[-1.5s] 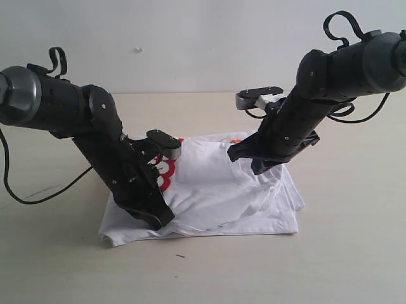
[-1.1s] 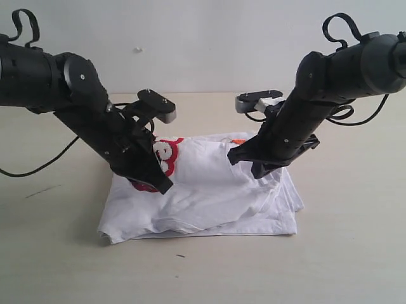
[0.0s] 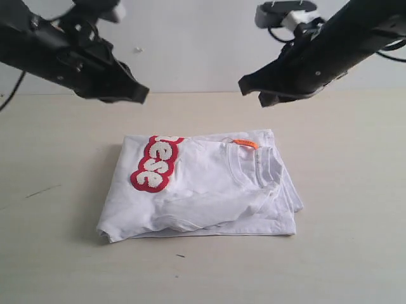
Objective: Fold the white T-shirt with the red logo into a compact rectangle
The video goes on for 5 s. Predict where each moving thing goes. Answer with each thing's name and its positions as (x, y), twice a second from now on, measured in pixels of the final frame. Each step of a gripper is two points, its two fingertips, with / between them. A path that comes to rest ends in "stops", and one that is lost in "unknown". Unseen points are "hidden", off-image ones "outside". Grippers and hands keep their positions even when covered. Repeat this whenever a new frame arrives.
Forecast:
robot's left gripper: (144, 97)/(144, 97) outside outside outside outside outside outside outside outside outside outside
robot's right gripper: (261, 101)/(261, 101) outside outside outside stops

